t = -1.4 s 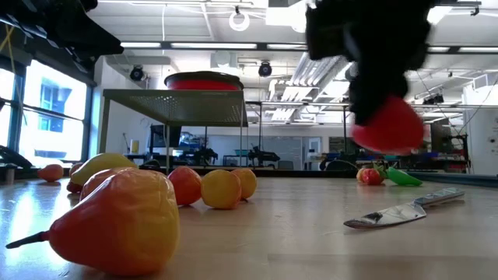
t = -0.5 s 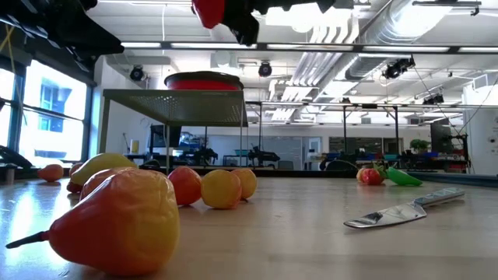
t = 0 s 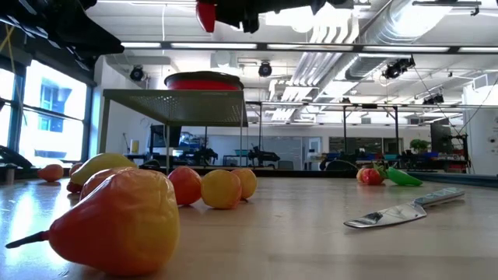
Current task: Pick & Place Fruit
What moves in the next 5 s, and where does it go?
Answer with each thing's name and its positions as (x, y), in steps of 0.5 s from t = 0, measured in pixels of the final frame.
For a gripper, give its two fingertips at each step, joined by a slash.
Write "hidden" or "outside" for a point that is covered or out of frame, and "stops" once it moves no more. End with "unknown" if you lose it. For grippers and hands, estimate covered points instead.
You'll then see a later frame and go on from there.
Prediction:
robot's right gripper: outside/(204, 12) (202, 33)/(208, 42) (213, 57)/(222, 63) (216, 38)/(225, 46) (271, 22)/(273, 32) (323, 65)/(329, 69) (360, 113)/(367, 114) (389, 132)/(395, 133) (398, 154)/(402, 153) (404, 169)/(405, 164) (394, 168)/(397, 167)

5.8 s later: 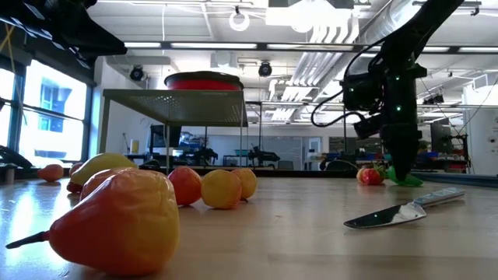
green fruit wedge: (404, 177) (404, 177) (404, 177) (404, 176) (391, 152) (365, 108) (323, 57) (309, 58) (279, 43) (248, 38) (233, 54)
robot's right gripper: (402, 181)/(405, 179) (399, 181)/(402, 179) (399, 181)/(401, 179) (399, 181)/(401, 179) (396, 161)/(399, 161) (355, 105)/(361, 111) (314, 40)/(320, 51) (302, 53)/(310, 63) (270, 27)/(277, 40) (242, 28)/(250, 39) (221, 48)/(231, 54)

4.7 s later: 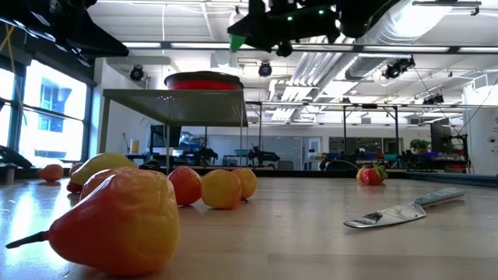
green fruit wedge: (237, 39) (231, 65) hidden hidden hidden hidden hidden hidden hidden hidden hidden
robot's right gripper: (230, 30)/(239, 39) (223, 59)/(234, 63) (221, 59)/(233, 64) (237, 56)/(246, 59) (281, 61)/(284, 63) (314, 101)/(315, 101) (365, 122)/(365, 122) (381, 128)/(381, 128) (381, 136)/(393, 136) (361, 151)/(396, 153) (356, 167)/(393, 167)

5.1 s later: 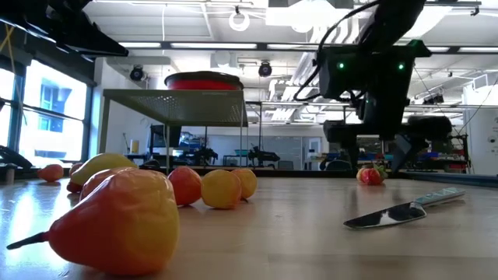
small round red fruit: (371, 177) (371, 177) (371, 177) (371, 177) (372, 177) (372, 177) (363, 161) (323, 105) (344, 134) (360, 171) (361, 178)
strawberry with green leaves: (377, 174) (377, 174) (377, 174) (376, 175) (376, 175) (376, 176) (368, 166) (328, 117) (350, 145) (365, 172) (365, 177)
robot's right gripper: (356, 170)/(393, 170) (350, 172)/(384, 171) (355, 183)/(390, 185) (360, 183)/(384, 184) (363, 183)/(380, 184) (364, 183)/(379, 184) (357, 169)/(371, 171) (308, 104)/(318, 112) (332, 137)/(344, 142) (353, 181)/(367, 182) (347, 183)/(370, 186)

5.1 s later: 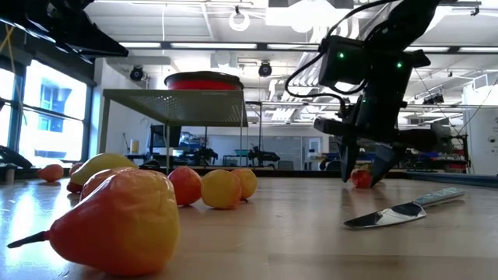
small round red fruit: (360, 178) (361, 179) (321, 120) (281, 56) (275, 39) (274, 38) hidden hidden hidden hidden hidden
robot's left gripper: (128, 55)/(126, 52) (128, 55)/(126, 52) (128, 54)/(126, 52) (129, 53)/(127, 51) (130, 51)/(128, 48) (133, 43)/(131, 40) stops
robot's right gripper: (347, 183)/(371, 187) (353, 185)/(367, 187) (312, 126)/(321, 133) (270, 48)/(274, 59) (270, 27)/(274, 36) (261, 38)/(265, 45) (220, 35)/(225, 40) (220, 49)/(226, 52) (224, 73)/(229, 76) (225, 78)/(232, 81) (233, 57)/(240, 60)

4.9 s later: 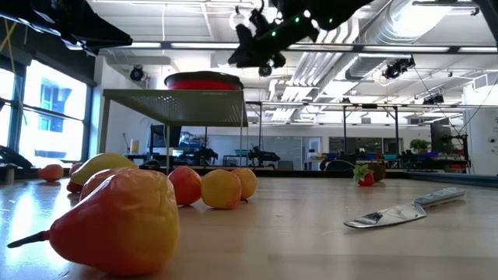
robot's right gripper: (231, 60)/(238, 64) (241, 63)/(242, 64) (254, 80)/(254, 80) (307, 103)/(307, 103) (356, 134)/(356, 134) (364, 137)/(364, 137) (363, 140)/(363, 140) (365, 162)/(359, 159) (363, 166)/(356, 161) (359, 173)/(355, 167) (360, 173)/(357, 168)

